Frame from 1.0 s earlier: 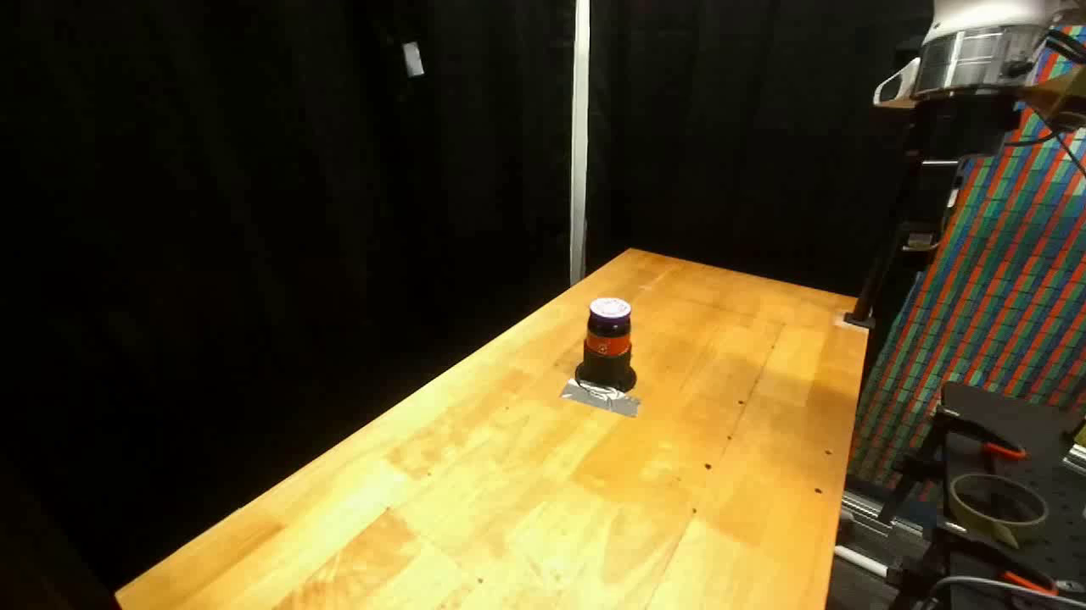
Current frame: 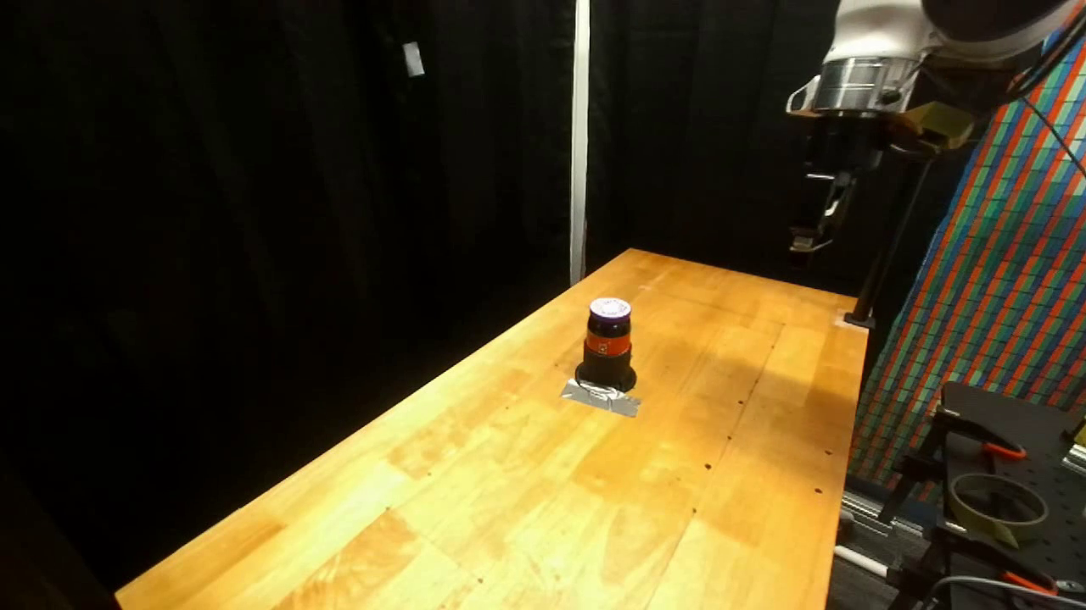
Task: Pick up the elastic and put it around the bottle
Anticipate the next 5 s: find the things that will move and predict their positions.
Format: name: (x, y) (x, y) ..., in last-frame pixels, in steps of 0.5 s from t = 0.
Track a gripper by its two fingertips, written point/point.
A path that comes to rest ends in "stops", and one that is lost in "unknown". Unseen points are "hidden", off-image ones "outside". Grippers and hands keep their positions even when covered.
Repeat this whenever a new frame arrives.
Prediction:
thin elastic band: (811, 246) (698, 265) (624, 269) (595, 286) (591, 303) (599, 312) (608, 321) (615, 329) (618, 331) (620, 332) (622, 323)
gripper: (818, 258)/(802, 268) (706, 268)/(686, 284) (638, 273)/(616, 291) (606, 286)/(584, 304) (604, 307)/(584, 327) (619, 311)/(600, 333) (629, 315)/(612, 339) (644, 319)/(628, 344) (651, 335)/(640, 355) (649, 347)/(646, 353) (662, 323)/(657, 330)

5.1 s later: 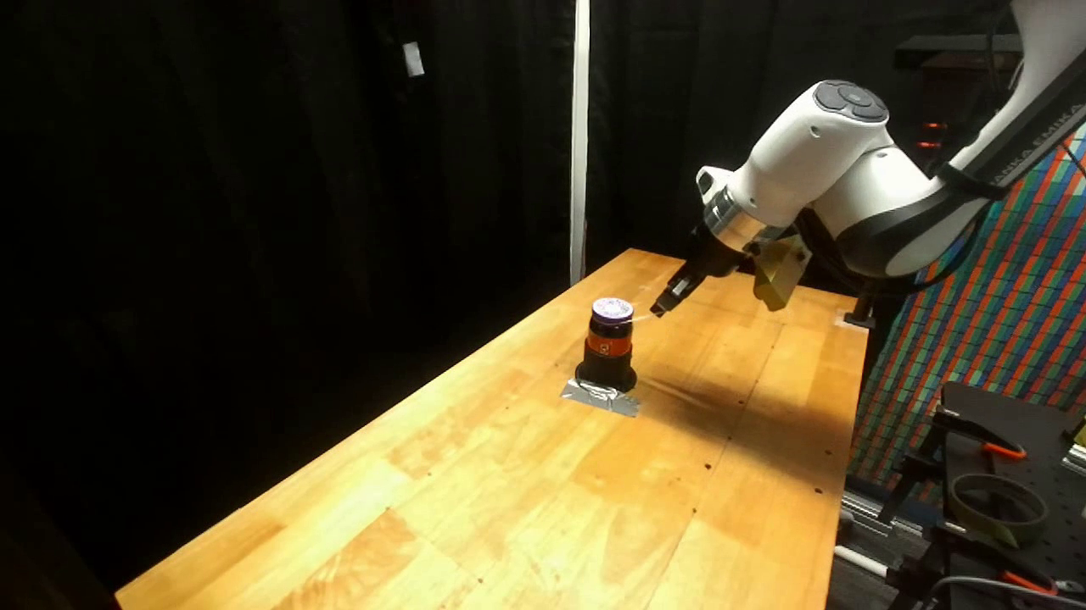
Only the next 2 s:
gripper: (660, 308)/(655, 315) (666, 312)/(660, 318) (669, 312)/(662, 319) (711, 350)/(704, 357) (761, 329)/(751, 344)

